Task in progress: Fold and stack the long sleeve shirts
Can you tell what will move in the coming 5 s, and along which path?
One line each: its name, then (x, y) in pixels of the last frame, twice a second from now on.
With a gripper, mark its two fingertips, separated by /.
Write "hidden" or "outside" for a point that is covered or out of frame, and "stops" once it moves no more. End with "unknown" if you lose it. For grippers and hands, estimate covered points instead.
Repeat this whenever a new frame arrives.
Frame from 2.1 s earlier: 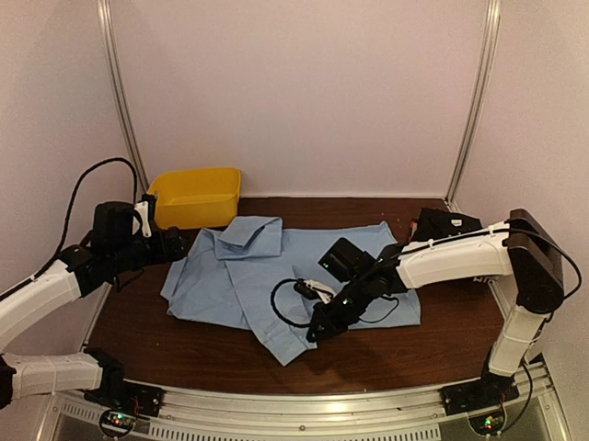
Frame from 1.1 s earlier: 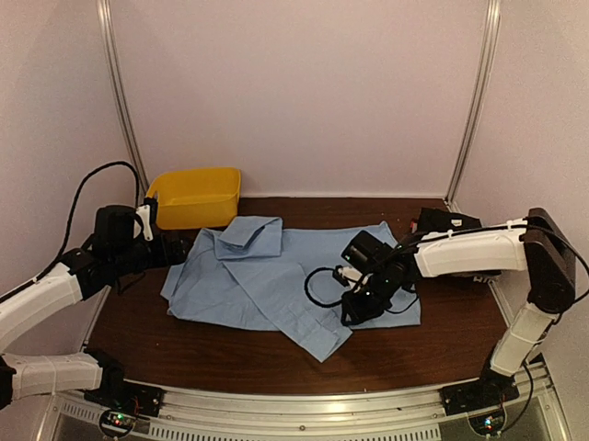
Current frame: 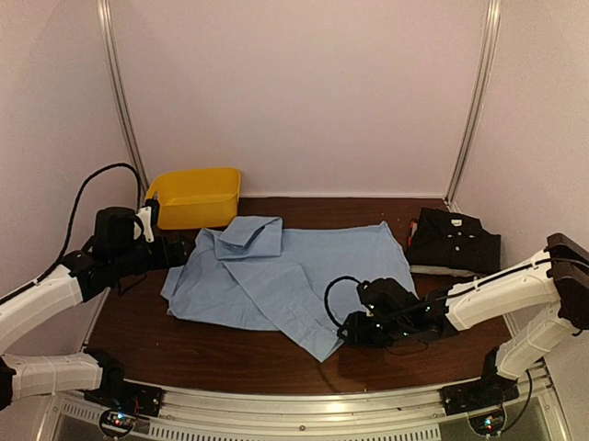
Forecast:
robot's left gripper: (167, 249)/(195, 244) (168, 252)/(195, 247) (168, 254)/(196, 249) (168, 255)/(196, 249) (168, 254)/(195, 249) (167, 254)/(195, 249) (168, 263)/(196, 258) (173, 270)/(201, 265) (185, 277)/(211, 273) (213, 294)/(238, 294) (212, 302)/(237, 304)
robot's right gripper: (338, 334)/(352, 336) (338, 334)/(350, 337) (346, 335)/(347, 336) (364, 312)/(364, 312) (396, 306)/(396, 306) (397, 293)/(397, 293) (396, 284)/(396, 284) (396, 287)/(397, 287) (392, 277)/(406, 275) (368, 289)/(380, 287) (370, 303)/(381, 302)

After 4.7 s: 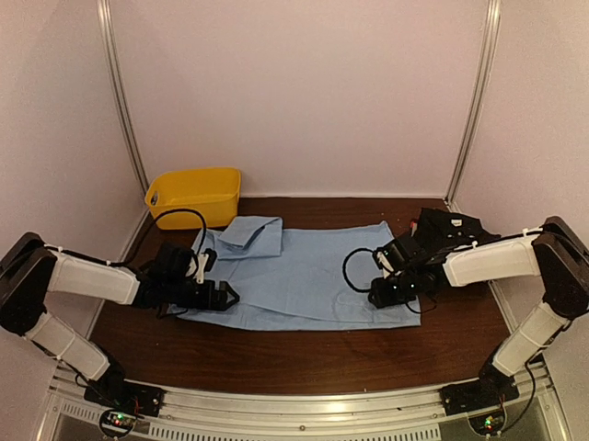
light blue long sleeve shirt: (293, 278) (293, 282) (294, 306) (294, 310) (294, 311) (294, 311) (294, 311) (294, 311) (293, 306) (285, 297) (282, 295)
robot's left gripper: (214, 298)/(239, 299) (211, 306)/(236, 309) (200, 331)/(225, 332) (188, 296)/(221, 299) (200, 263)/(233, 271) (224, 258)/(252, 269) (224, 265)/(244, 275) (231, 266)/(234, 267) (224, 233)/(224, 233) (180, 178)/(180, 178) (166, 167)/(166, 167)
robot's right gripper: (369, 299)/(381, 297) (371, 308)/(382, 307) (370, 335)/(381, 334) (373, 322)/(388, 319) (368, 301)/(383, 298) (371, 296)/(386, 293) (370, 299)/(384, 296) (370, 301)/(384, 298) (379, 287)/(394, 285) (385, 251)/(410, 248) (373, 247)/(399, 240)

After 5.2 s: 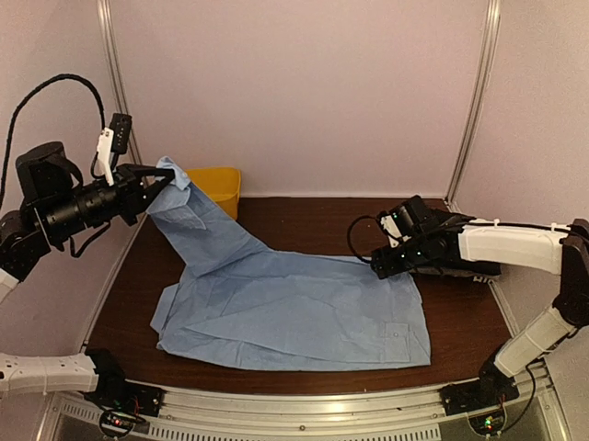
light blue long sleeve shirt: (281, 294) (281, 294) (281, 294) (281, 294) (281, 294) (279, 295) (276, 299) (278, 309) (280, 312) (284, 312) (289, 319)
robot's left gripper: (172, 173)/(173, 173) (170, 170)/(170, 170) (171, 172)/(172, 172) (171, 172)/(172, 172) (170, 172)/(170, 172) (168, 176)/(168, 177) (149, 169)/(149, 169) (160, 209)/(160, 209) (167, 217)/(168, 218) (190, 208)/(190, 209) (273, 252)/(273, 253)
robot's right gripper: (372, 265)/(397, 257) (376, 272)/(402, 261) (366, 274)/(390, 258) (372, 269)/(391, 253) (382, 265)/(387, 259) (389, 260)/(389, 260) (389, 282)/(389, 282) (391, 300)/(391, 300) (388, 312)/(395, 305) (371, 300)/(386, 289) (375, 290)/(391, 282)

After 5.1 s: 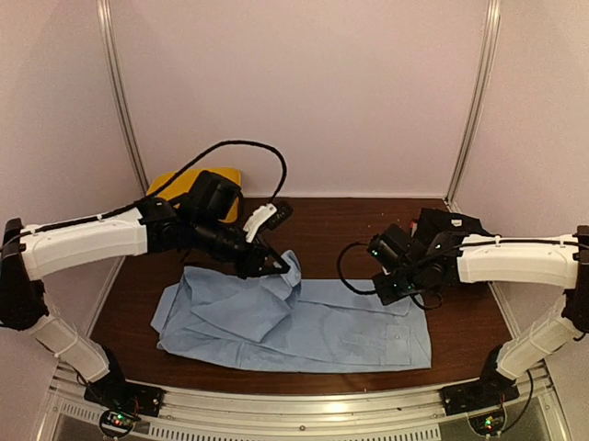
robot's left gripper: (287, 269)/(287, 269) (312, 284)/(320, 293) (270, 258)/(293, 279) (212, 247)/(243, 257) (210, 250)/(242, 260) (209, 254)/(240, 264) (209, 278)/(239, 289) (207, 284)/(238, 293) (205, 283)/(237, 292) (204, 284)/(236, 293) (200, 297)/(231, 306)
robot's right gripper: (379, 289)/(395, 282) (382, 291)/(399, 286) (349, 295)/(372, 287) (279, 338)/(308, 324) (278, 338)/(300, 329) (304, 331)/(304, 331) (339, 300)/(339, 300) (363, 286)/(363, 286) (362, 279)/(369, 277) (356, 283)/(371, 281) (357, 293)/(371, 292)

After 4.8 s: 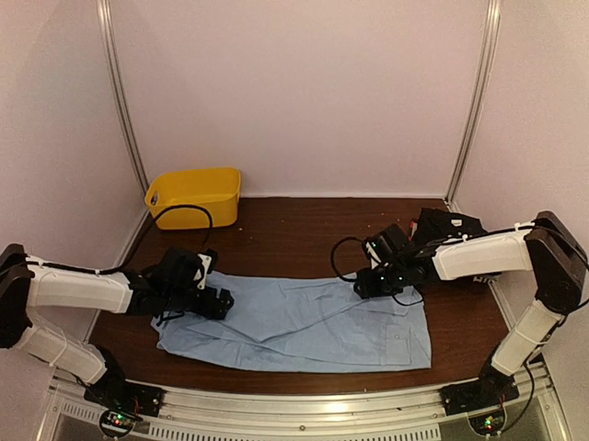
light blue long sleeve shirt: (294, 322) (294, 322) (294, 322) (294, 321) (294, 322) (294, 322) (294, 322) (294, 322) (295, 321) (302, 313) (314, 307)
robot's left gripper: (201, 293)/(232, 301) (197, 305)/(228, 313) (198, 306)/(228, 313) (200, 290)/(232, 296) (206, 286)/(237, 294) (207, 285)/(239, 294) (204, 289)/(236, 300) (203, 279)/(234, 287) (201, 309)/(232, 314) (220, 284)/(249, 292) (259, 254)/(285, 265)
robot's right gripper: (355, 288)/(370, 287) (357, 296)/(370, 296) (361, 296)/(362, 296) (372, 284)/(372, 284) (386, 293)/(386, 293) (391, 294)/(391, 294) (391, 299)/(402, 297) (386, 296)/(402, 294) (388, 313)/(403, 309) (389, 317)/(403, 316) (376, 339)/(391, 338)

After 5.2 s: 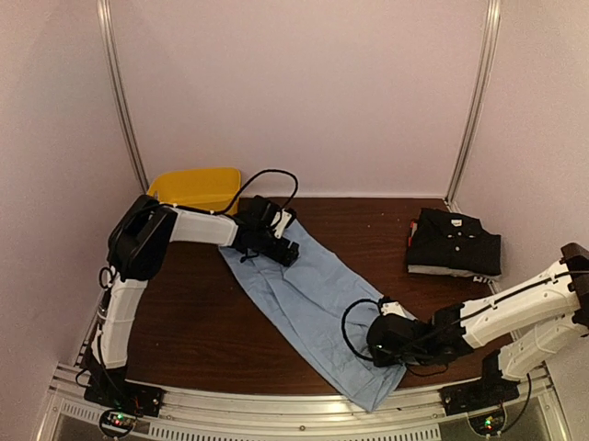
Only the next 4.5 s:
light blue long sleeve shirt: (319, 305) (310, 311) (306, 314) (306, 315) (306, 315) (306, 315) (317, 304) (323, 297) stops
robot's left gripper: (274, 245)/(298, 257) (287, 235)/(310, 248) (273, 207)/(297, 218) (245, 231)/(272, 238) (220, 252)/(248, 258) (216, 261)/(244, 266) (215, 266)/(243, 271) (218, 271)/(246, 278) (240, 291)/(262, 311) (265, 341)/(277, 377)
robot's right gripper: (369, 351)/(385, 348) (321, 376)/(339, 369) (310, 380)/(334, 364) (319, 297)/(345, 288) (289, 237)/(310, 232) (295, 243)/(314, 242) (325, 231)/(343, 235) (339, 221)/(359, 226) (354, 239)/(380, 237) (367, 294)/(393, 287)

